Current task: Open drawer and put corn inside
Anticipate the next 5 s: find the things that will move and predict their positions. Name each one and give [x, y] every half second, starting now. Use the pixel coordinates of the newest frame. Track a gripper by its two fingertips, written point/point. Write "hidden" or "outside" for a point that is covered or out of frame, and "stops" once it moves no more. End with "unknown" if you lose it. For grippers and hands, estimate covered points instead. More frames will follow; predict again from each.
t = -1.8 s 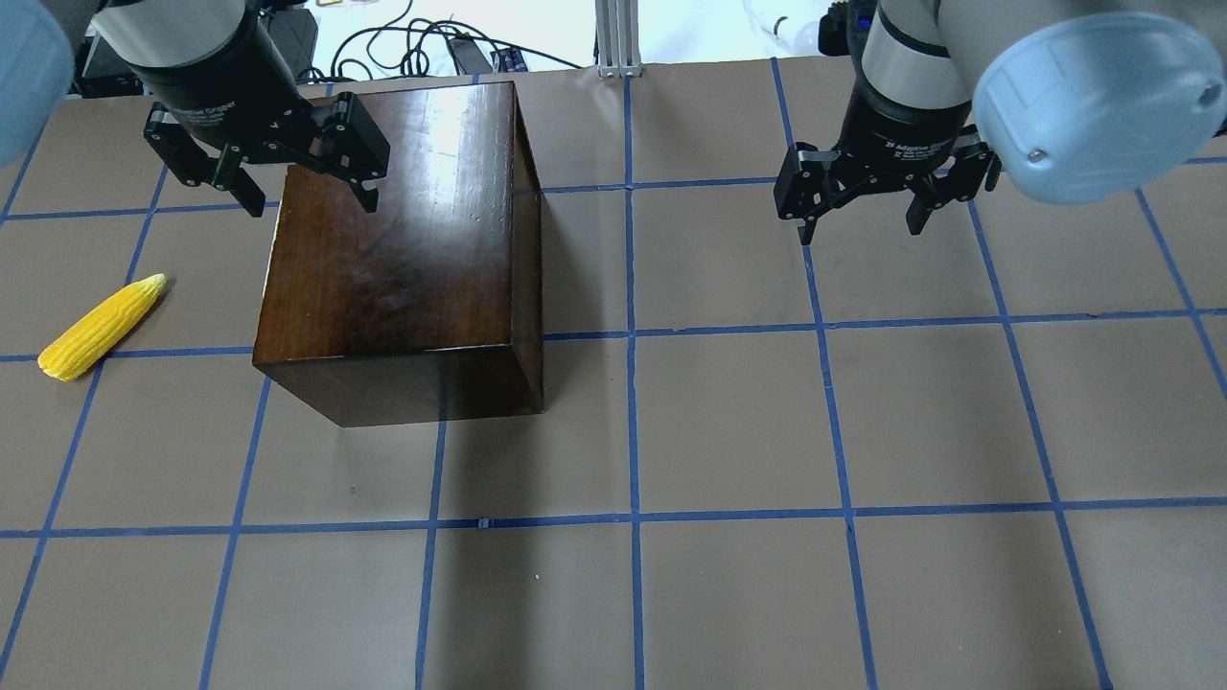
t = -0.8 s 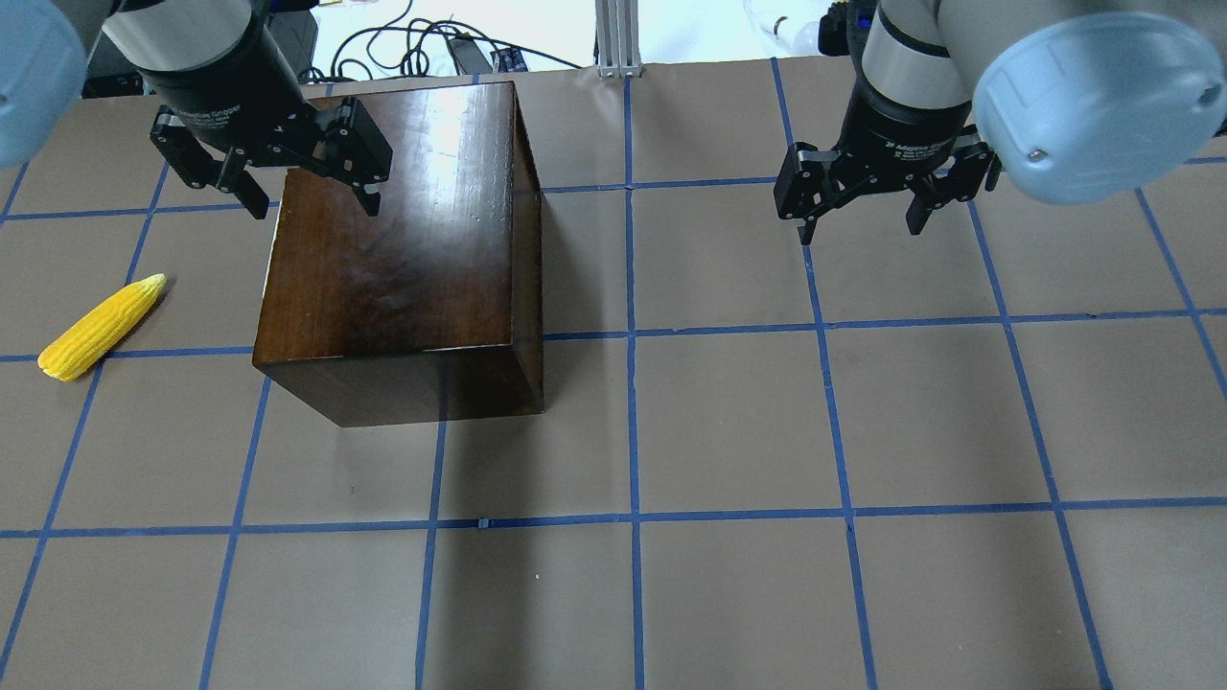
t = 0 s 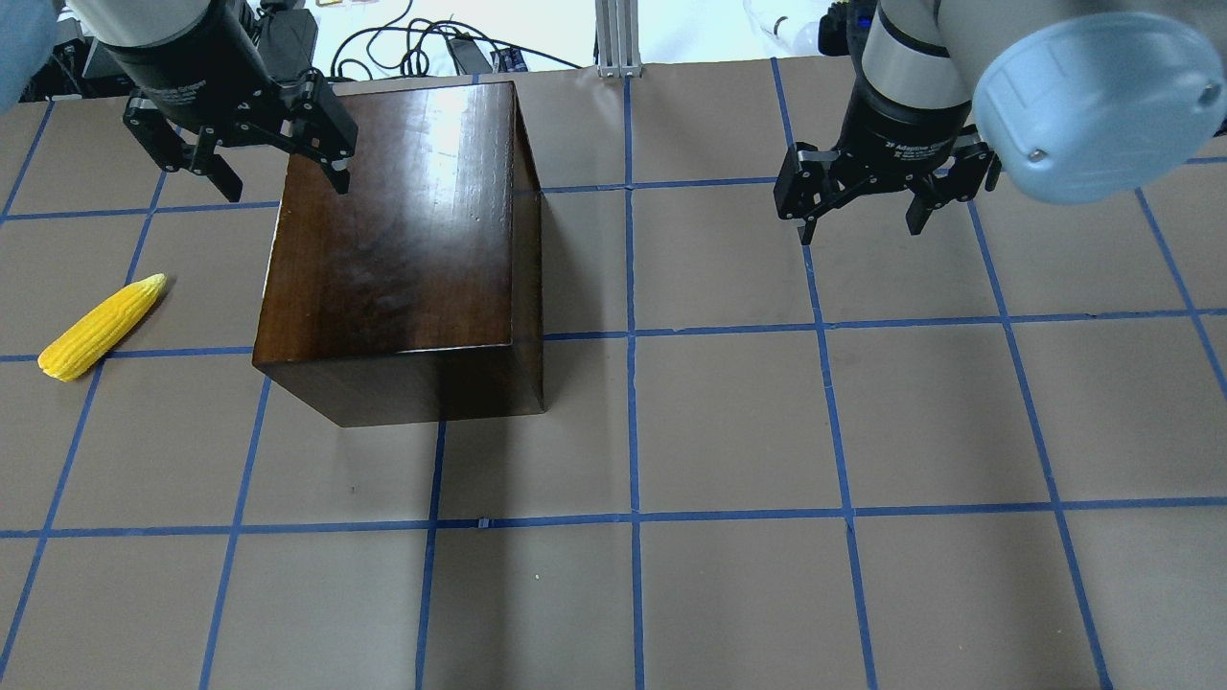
robot's left gripper: [219, 193]/[314, 185] [162, 212]/[240, 207] [173, 225]/[240, 223] [190, 247]/[249, 236] [199, 256]/[256, 242] [205, 261]/[261, 246] [216, 264]/[270, 248] [230, 262]/[281, 245] [236, 265]/[286, 247] [239, 266]/[289, 249] [224, 258]/[276, 244]

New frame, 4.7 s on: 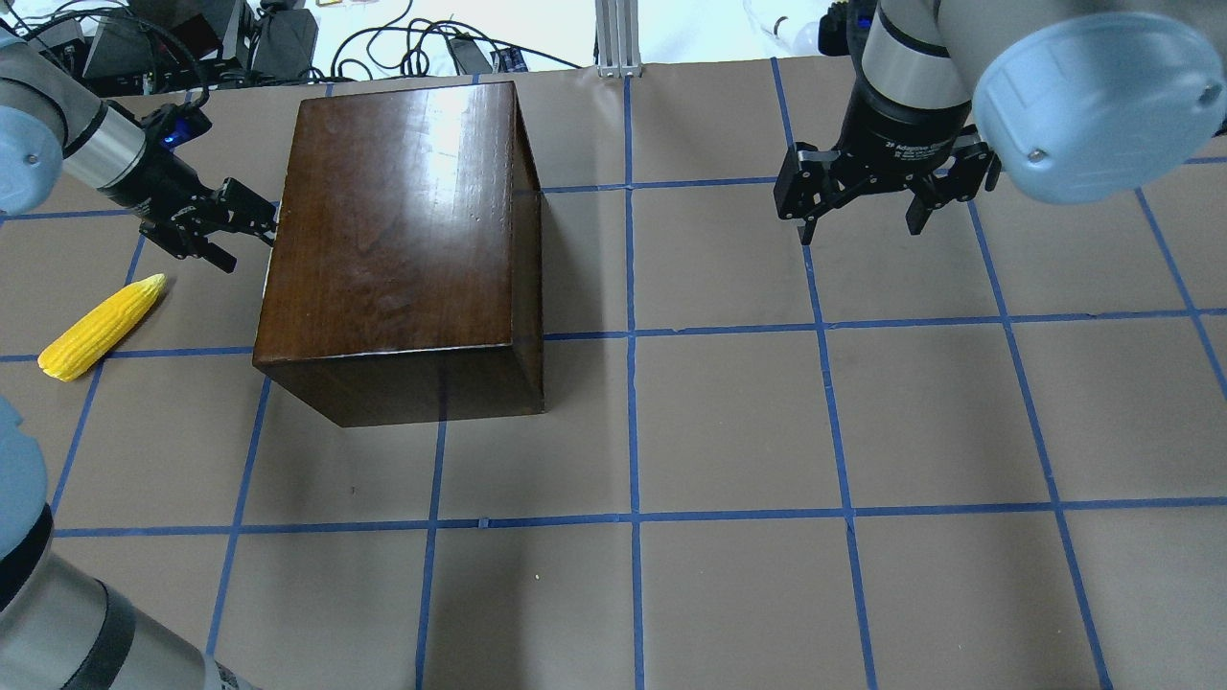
wooden drawer with pale interior: hidden [364, 251] [341, 254] [324, 257] [309, 259] [299, 261] stops
robot's left gripper: [236, 261]/[287, 245] [212, 259]/[265, 244] [179, 267]/[233, 249] [168, 272]/[223, 255] [146, 273]/[201, 255] [129, 273]/[185, 254] [65, 268]/[127, 262] [40, 294]/[95, 305] [51, 317]/[95, 336] [65, 335]/[104, 354] [74, 339]/[99, 352]

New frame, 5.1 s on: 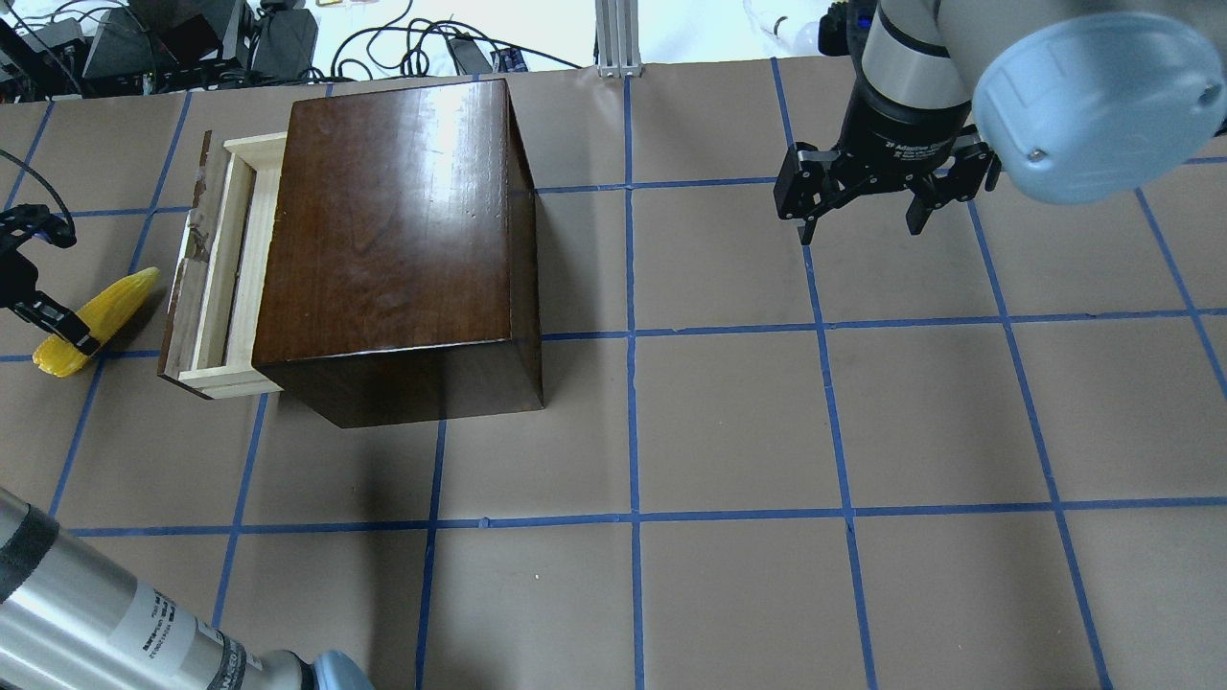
yellow corn cob: [96, 322] [88, 306] [68, 236] [109, 192] [164, 175] [210, 185] [224, 195] [238, 244] stops
robot's left gripper: [77, 341]/[96, 350] [67, 323]/[86, 333] [50, 262]/[73, 270] [91, 217]/[116, 220] [173, 204]/[199, 202] [208, 217]/[234, 211] [216, 231]/[243, 225] [185, 232]/[257, 213] [167, 216]/[246, 196] [134, 174]/[223, 153] [226, 150]/[323, 136]

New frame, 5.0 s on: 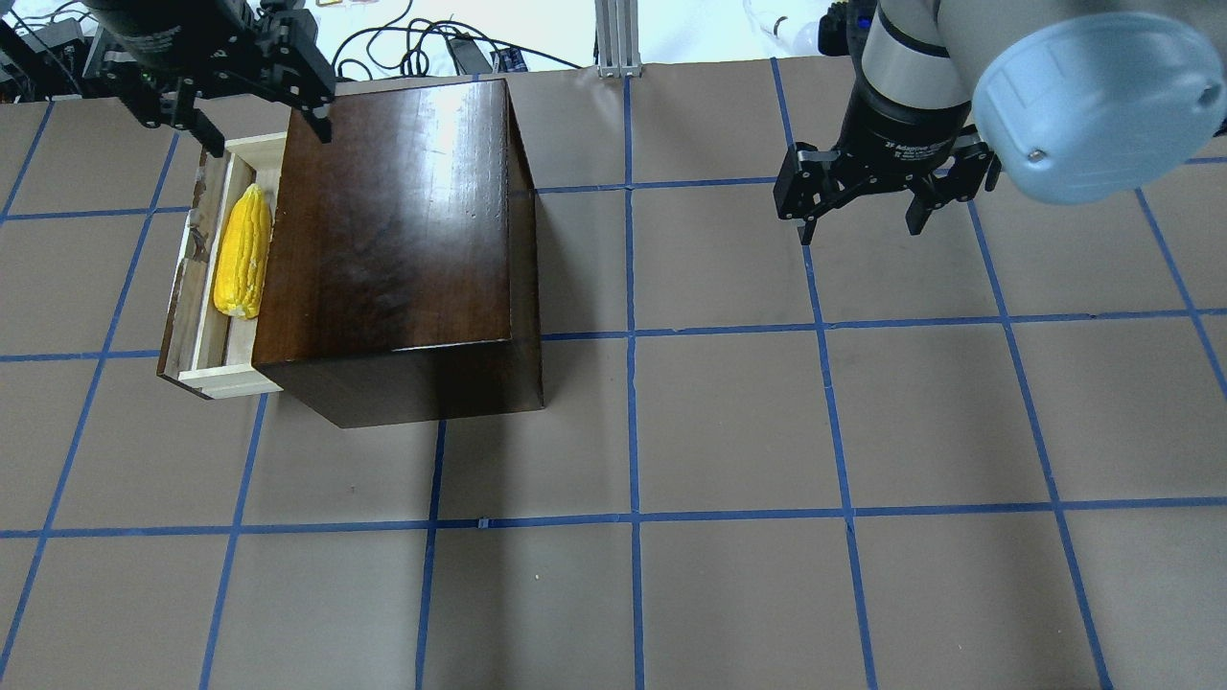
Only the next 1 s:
robot's left gripper: [222, 150]/[319, 135] [292, 181]/[390, 175] [299, 197]/[396, 191]

